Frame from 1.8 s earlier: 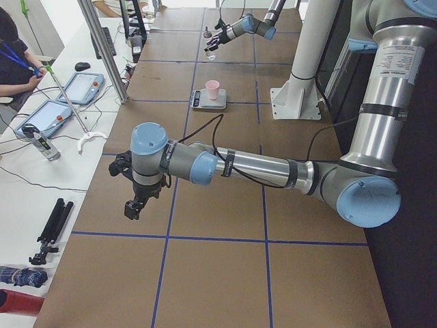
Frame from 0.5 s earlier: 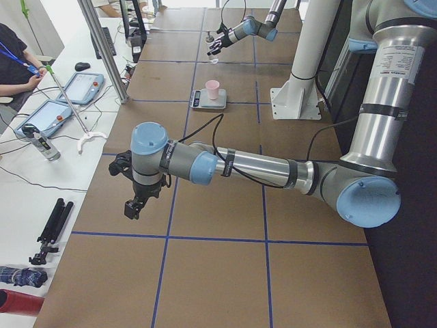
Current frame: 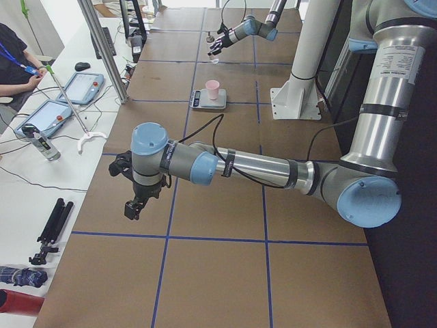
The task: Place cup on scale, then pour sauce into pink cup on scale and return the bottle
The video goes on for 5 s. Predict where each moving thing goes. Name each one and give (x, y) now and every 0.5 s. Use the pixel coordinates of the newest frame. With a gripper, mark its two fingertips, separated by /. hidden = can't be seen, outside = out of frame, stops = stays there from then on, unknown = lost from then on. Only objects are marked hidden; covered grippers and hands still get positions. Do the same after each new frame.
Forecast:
robot's right gripper: (209, 56)/(210, 50) (209, 56)/(211, 50) (209, 56)/(211, 50) (209, 56)/(211, 50) (210, 56)/(212, 50) (210, 57)/(212, 49) (213, 56)/(214, 48) (218, 56)/(219, 47) (226, 48)/(226, 40) (231, 35)/(231, 28) (225, 17)/(224, 10)

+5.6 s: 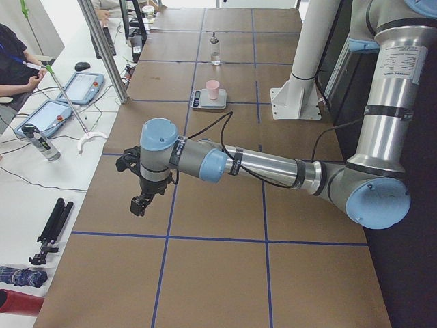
robot's left gripper: (141, 214)/(160, 195) (152, 226)/(169, 206) (168, 253)/(181, 229) (180, 270)/(192, 244) (181, 271)/(192, 244) (180, 270)/(190, 243) (181, 270)/(188, 242) stops
robot's right gripper: (225, 4)/outside (230, 1)/outside outside outside (223, 2)/outside (215, 3)/outside stops

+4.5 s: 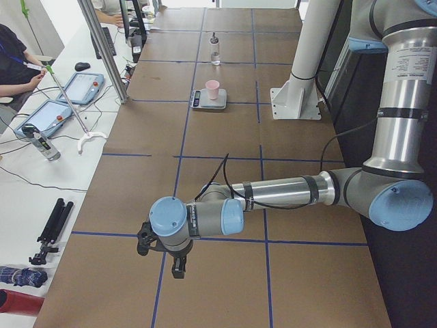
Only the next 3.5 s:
robot's left gripper: (182, 269)/(186, 241) (182, 269)/(186, 241) (182, 269)/(186, 241) (183, 270)/(186, 242) (180, 267)/(185, 239) (177, 265)/(182, 237) stops

